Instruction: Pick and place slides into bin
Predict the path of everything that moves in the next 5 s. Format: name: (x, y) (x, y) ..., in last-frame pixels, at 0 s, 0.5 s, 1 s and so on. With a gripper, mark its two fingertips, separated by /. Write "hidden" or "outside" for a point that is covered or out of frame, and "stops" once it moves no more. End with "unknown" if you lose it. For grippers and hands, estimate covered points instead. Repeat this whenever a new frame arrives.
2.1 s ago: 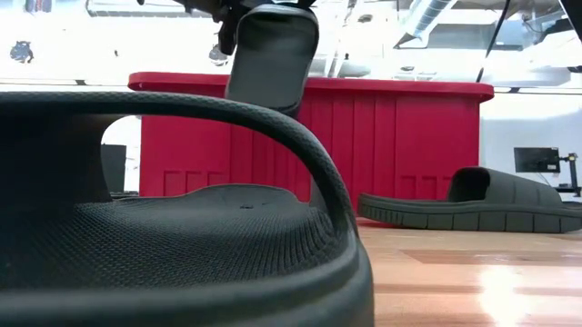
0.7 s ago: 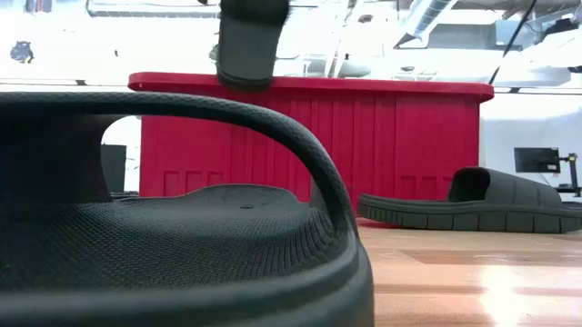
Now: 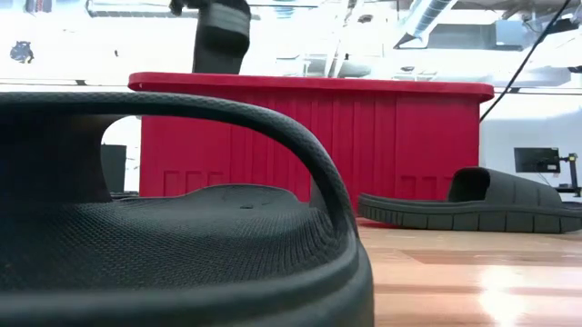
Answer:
black slide sandal: (221, 45) (227, 98) hidden hidden hidden hidden hidden hidden hidden hidden hidden
robot's left gripper: (226, 8)/(227, 7) (232, 61)/(233, 60) (239, 105)/(240, 104) (234, 114)/(235, 113) (232, 125)/(233, 124) (232, 129)/(233, 128) (228, 109)/(230, 108) (243, 86)/(245, 85) (251, 115)/(252, 114) (237, 125)/(238, 124) (234, 127)/(236, 126)

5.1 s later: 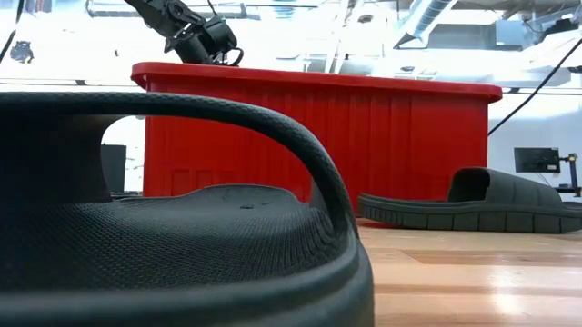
red plastic bin: (316, 143) (315, 142) (294, 137) (286, 134) stops
robot's left gripper: (233, 127)/(236, 126) (227, 130)/(233, 128) (218, 131)/(223, 130) (211, 130)/(221, 130) (230, 103)/(238, 102) (229, 16)/(235, 10) outside outside outside outside outside
robot's right gripper: outside outside outside outside outside outside outside outside outside outside/(409, 9) (414, 68)/(405, 84)

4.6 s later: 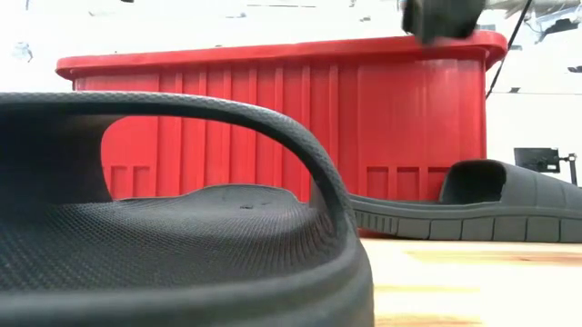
black slide sandal: (177, 227) (177, 227) (177, 227) (177, 227) (177, 227) (177, 227) (169, 197) (153, 165) (157, 196) (206, 176) (283, 129)
robot's left gripper: outside outside outside outside outside outside outside outside outside (159, 1)/outside (157, 4)/outside
robot's right gripper: (419, 11)/(414, 42) (418, 68)/(407, 84) (419, 99)/(410, 105) (379, 86)/(362, 106) (263, 138)/(264, 146) (265, 153)/(266, 156) (265, 175)/(267, 177) (259, 221)/(263, 220) (265, 216)/(265, 216) (269, 152)/(269, 152) (273, 60)/(273, 60)

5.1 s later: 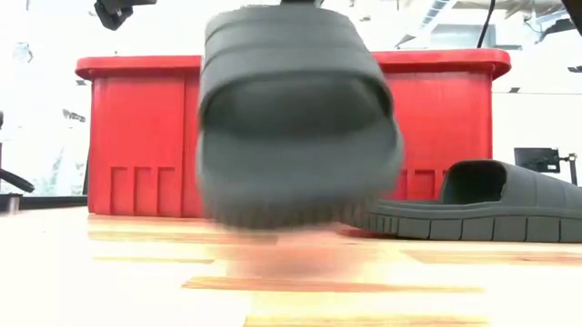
black slide sandal: (298, 120) hidden (364, 7) hidden hidden hidden hidden hidden hidden hidden hidden
robot's left gripper: (157, 4)/outside (162, 20)/(162, 2) (161, 25)/(164, 9) (158, 31)/(160, 17) (160, 29)/(164, 18) stops
robot's right gripper: (278, 39)/(278, 39) outside outside (374, 10)/(374, 10) (362, 63)/(362, 63) (364, 92)/(364, 92) (357, 117)/(357, 117) (363, 125)/(363, 125) (373, 142)/(373, 142) (377, 145)/(377, 145) (376, 145)/(376, 146)

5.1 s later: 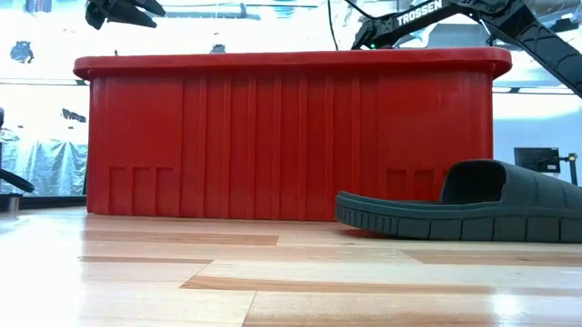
robot's left gripper: (159, 28)/(166, 18) (159, 28)/(166, 18) (159, 28)/(166, 18) (159, 28)/(166, 18) (163, 25)/(169, 12) (189, 10)/outside outside outside outside (346, 20)/(320, 38) (360, 111)/(321, 136)
robot's right gripper: (376, 145)/(376, 146) (374, 119)/(374, 120) (382, 48)/(380, 50) outside outside outside outside outside outside outside outside

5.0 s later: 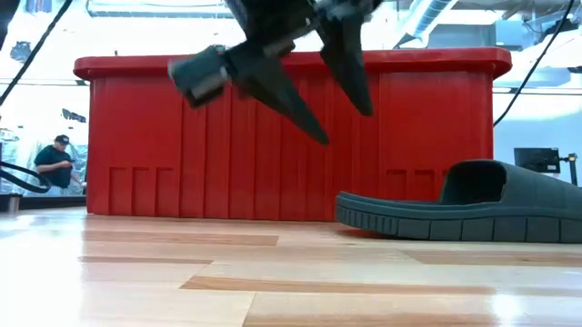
black slide sandal: (473, 209) (473, 209) (474, 209) (477, 208) (482, 205) (483, 190) (465, 120) (447, 51) (421, 10) (381, 12) (341, 15)
robot's left gripper: (360, 111)/(321, 136) (380, 132)/(339, 159) (375, 183)/(333, 207) (393, 205)/(352, 231) (351, 212)/(347, 214) (359, 180)/(356, 182) (338, 108)/(335, 110) outside outside outside outside
robot's right gripper: outside outside outside outside outside outside outside outside outside outside outside/(571, 13)

